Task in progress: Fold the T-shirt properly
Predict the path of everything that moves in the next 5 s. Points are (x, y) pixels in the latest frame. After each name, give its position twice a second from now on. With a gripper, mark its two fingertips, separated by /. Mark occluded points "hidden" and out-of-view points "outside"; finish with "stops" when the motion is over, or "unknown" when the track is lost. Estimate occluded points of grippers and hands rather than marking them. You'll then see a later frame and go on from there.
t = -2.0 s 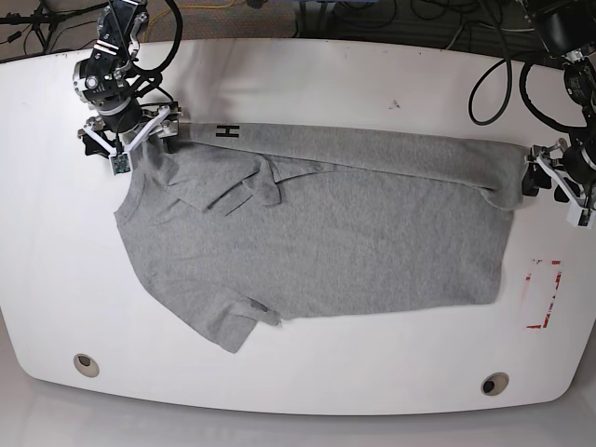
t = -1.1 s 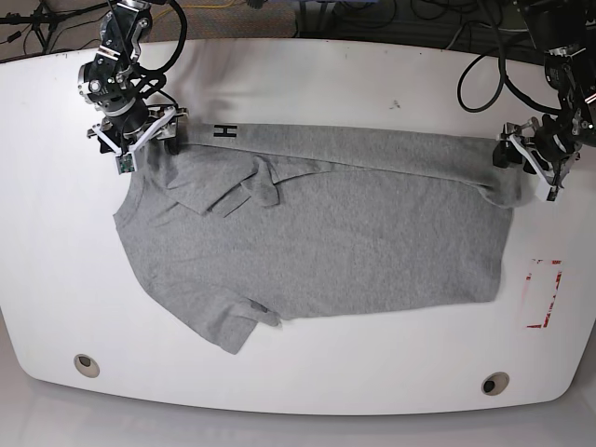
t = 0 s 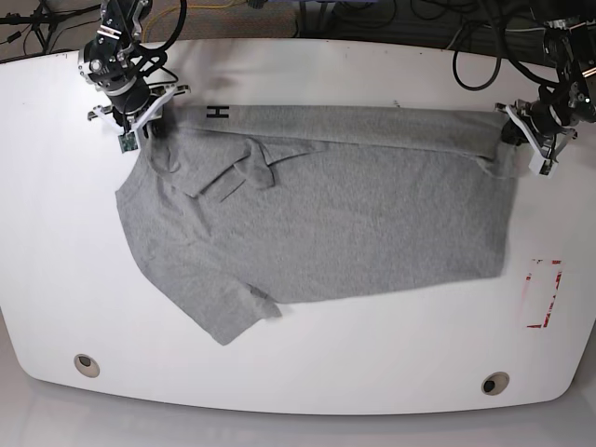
grey T-shirt: (312, 207) (318, 175) (319, 164) (319, 158) stops
robot's left gripper: (508, 149)/(507, 148) (527, 112)/(525, 111) (534, 108)/(532, 107) (539, 108)/(533, 106) (549, 134)/(523, 120) (552, 152)/(525, 137) stops
robot's right gripper: (159, 134)/(152, 135) (159, 104)/(152, 106) (160, 91)/(153, 92) (172, 79)/(137, 89) (171, 100)/(134, 110) (198, 125)/(161, 138) (228, 132)/(193, 148) (222, 127)/(193, 140) (211, 132)/(204, 136) (263, 123)/(233, 142) (266, 121)/(237, 140)

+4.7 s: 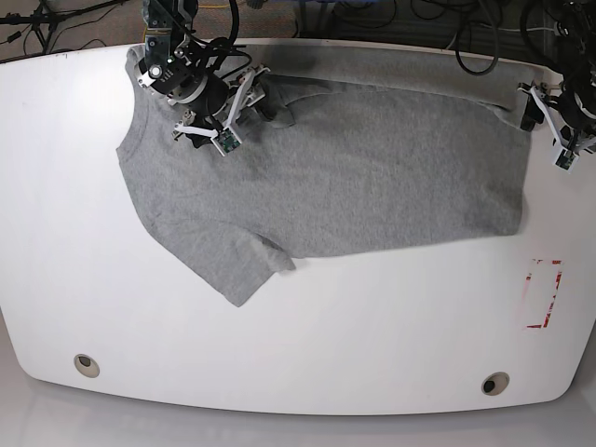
robot's left gripper: (552, 151)/(525, 137) (552, 150)/(525, 136) (551, 143)/(525, 129) (551, 142)/(525, 129) (551, 142)/(525, 129) (551, 142)/(525, 129) (546, 142)/(519, 128) (532, 140)/(507, 125) (524, 137)/(498, 121) stops
robot's right gripper: (267, 122)/(238, 141) (275, 115)/(246, 136) (279, 111)/(253, 129) (269, 124)/(265, 127) (267, 137)/(264, 139) (266, 157)/(263, 160) (271, 140)/(233, 169) (226, 143)/(195, 161) (235, 147)/(204, 163) (252, 142)/(225, 159) (237, 143)/(217, 153)

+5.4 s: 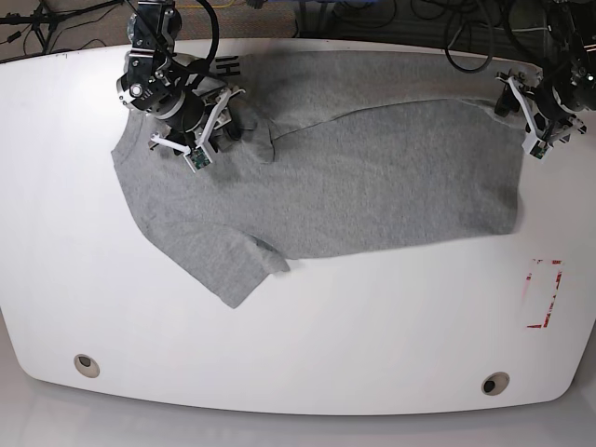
robot's right gripper: (233, 141)/(214, 151) (224, 143)/(221, 145) (221, 150)/(218, 152) (220, 163)/(217, 165) (210, 180)/(207, 182) (222, 178)/(195, 194) (207, 178)/(179, 194) (215, 170)/(187, 186) (227, 166)/(201, 183) (227, 175)/(214, 184) (217, 184)/(216, 185)

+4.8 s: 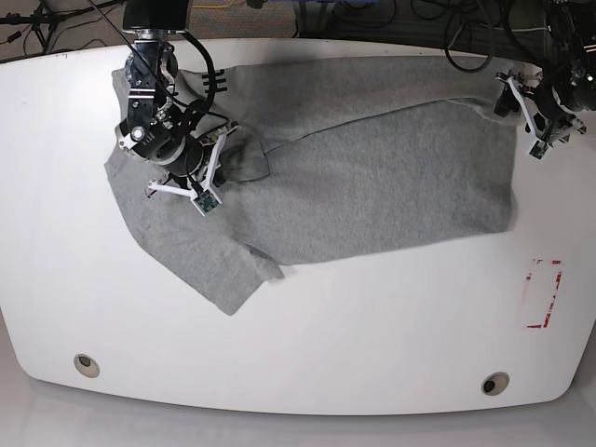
robot's left gripper: (524, 137)/(498, 121) (524, 137)/(498, 121) (524, 137)/(498, 121) (524, 137)/(498, 121) (524, 137)/(498, 121) (521, 148)/(494, 132) (524, 149)/(495, 135) (554, 147)/(525, 139) (546, 128)/(517, 121) (523, 99)/(495, 92) (532, 104)/(506, 97)
robot's right gripper: (219, 184)/(218, 185) (211, 191)/(210, 192) (211, 212)/(210, 212) (211, 224)/(210, 225) (221, 222)/(197, 237) (178, 178)/(142, 194) (158, 123)/(122, 126) (149, 111)/(113, 111) (154, 102)/(121, 102) (154, 104)/(123, 103) (149, 104)/(131, 103)

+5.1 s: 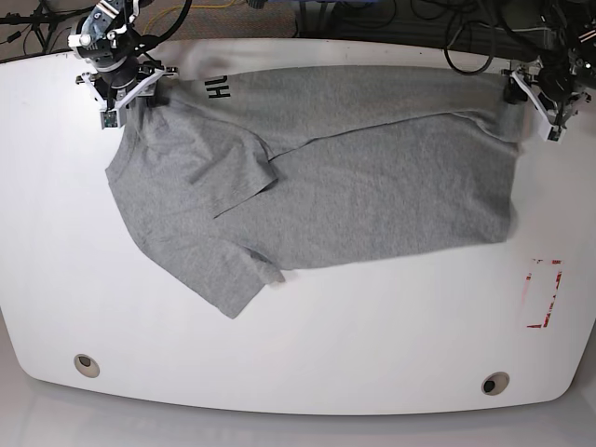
grey T-shirt: (312, 172) (315, 171) (315, 165) (313, 156) (315, 151) stops
robot's left gripper: (534, 109)/(508, 103) (541, 117)/(515, 109) (547, 117)/(521, 108) (551, 115)/(526, 105) (551, 105)/(526, 95) (570, 122)/(543, 110) (588, 145)/(560, 134) (590, 191)/(561, 185) (561, 239)/(533, 231) stops
robot's right gripper: (149, 103)/(131, 103) (149, 99)/(131, 99) (145, 90)/(128, 90) (151, 70)/(132, 73) (154, 66)/(136, 70) (153, 70)/(122, 77) (148, 103)/(117, 110) (132, 186)/(101, 190) (137, 233)/(109, 233) (160, 235)/(135, 233) (208, 240)/(183, 241)

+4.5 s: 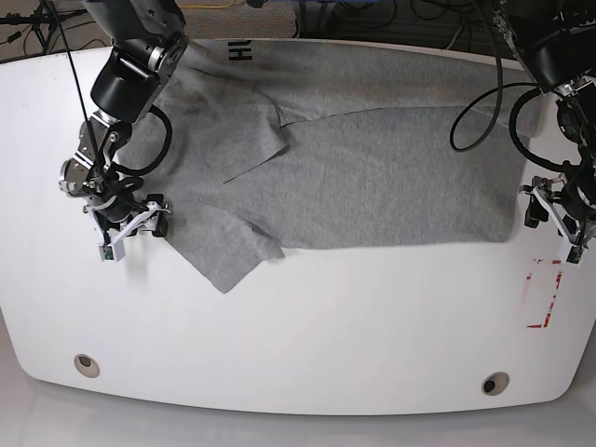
grey T-shirt: (319, 151) (319, 150) (319, 150) (319, 150) (319, 150) (319, 150) (319, 150) (318, 149) (319, 144) (320, 136) (327, 115)
robot's left gripper: (557, 241)/(529, 233) (557, 240)/(529, 232) (553, 236)/(526, 229) (536, 237)/(504, 239) (516, 239)/(486, 243) (503, 242)/(476, 244) (487, 242)/(482, 242) (486, 253)/(483, 252) (506, 247)/(503, 247) (510, 228)/(506, 227) (509, 201)/(506, 199)
robot's right gripper: (160, 235)/(135, 233) (208, 240)/(183, 241) (192, 237)/(189, 237) (196, 237)/(193, 238) (197, 237)/(194, 238) (197, 237)/(194, 238) (196, 238)/(195, 238) (181, 238)/(180, 238) (165, 232)/(164, 232) (149, 212)/(148, 212) (162, 157)/(161, 158)

